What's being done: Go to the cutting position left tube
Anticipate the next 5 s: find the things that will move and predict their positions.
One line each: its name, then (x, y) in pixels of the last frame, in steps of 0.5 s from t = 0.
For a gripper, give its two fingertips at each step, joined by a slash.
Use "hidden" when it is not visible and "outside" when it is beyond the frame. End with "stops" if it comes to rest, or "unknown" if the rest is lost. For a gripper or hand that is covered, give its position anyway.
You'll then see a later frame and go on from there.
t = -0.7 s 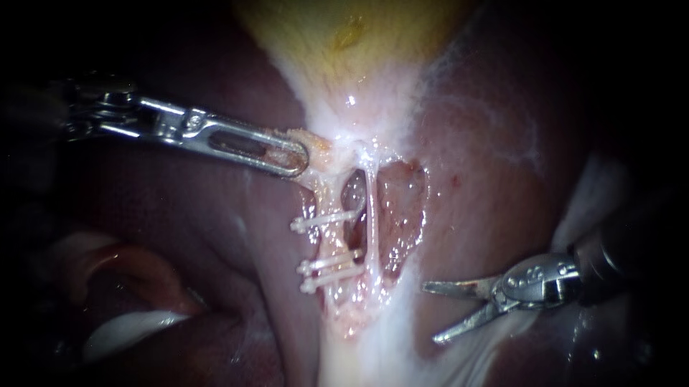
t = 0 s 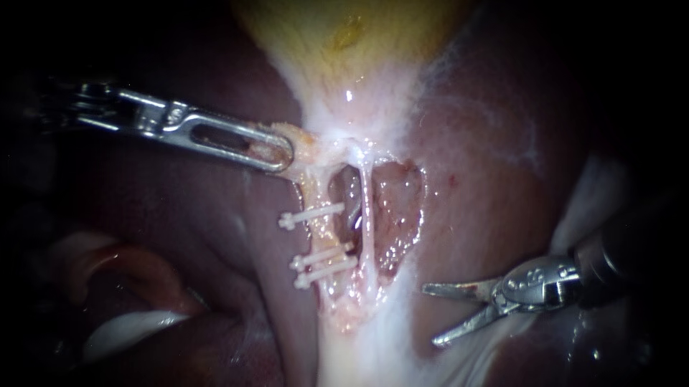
pale duct with white clips: (322, 226) (316, 223) (310, 220) (305, 218) (305, 219) stops
left gripper: (292, 157)/(290, 151) (284, 150)/(282, 147) (277, 142)/(274, 144) (271, 137)/(268, 141) (272, 139)/(269, 143) (273, 141)/(270, 145) (274, 144)/(271, 148) (274, 144)/(271, 148) (278, 144)/(274, 149) stops
right gripper: (423, 288)/(433, 343) (406, 267)/(410, 321) (388, 247)/(387, 298) (370, 227)/(365, 276) (348, 210)/(342, 255) (338, 213)/(333, 254) (326, 207)/(319, 246) (309, 219)/(296, 257) (298, 218)/(282, 254) (287, 218)/(269, 251) (280, 217)/(261, 249)

